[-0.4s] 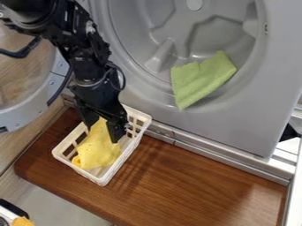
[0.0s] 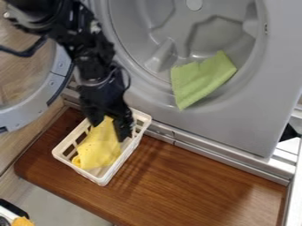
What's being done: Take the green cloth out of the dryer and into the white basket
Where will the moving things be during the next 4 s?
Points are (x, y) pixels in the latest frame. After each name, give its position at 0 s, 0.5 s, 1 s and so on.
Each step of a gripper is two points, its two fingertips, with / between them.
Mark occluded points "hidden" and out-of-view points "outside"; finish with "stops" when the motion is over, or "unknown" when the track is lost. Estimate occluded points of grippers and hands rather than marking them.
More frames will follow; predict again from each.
green cloth: (200, 79) (200, 80) (200, 80) (200, 81) (195, 84) (170, 94) (108, 109) (97, 136) (93, 139)
black robot gripper: (95, 125)/(121, 141) (119, 114)/(145, 127) (142, 103)/(170, 112) (163, 95)/(188, 102) (166, 103)/(178, 108) (140, 107)/(147, 110) (76, 118)/(83, 122) (65, 147)/(72, 151) (64, 146)/(79, 150)

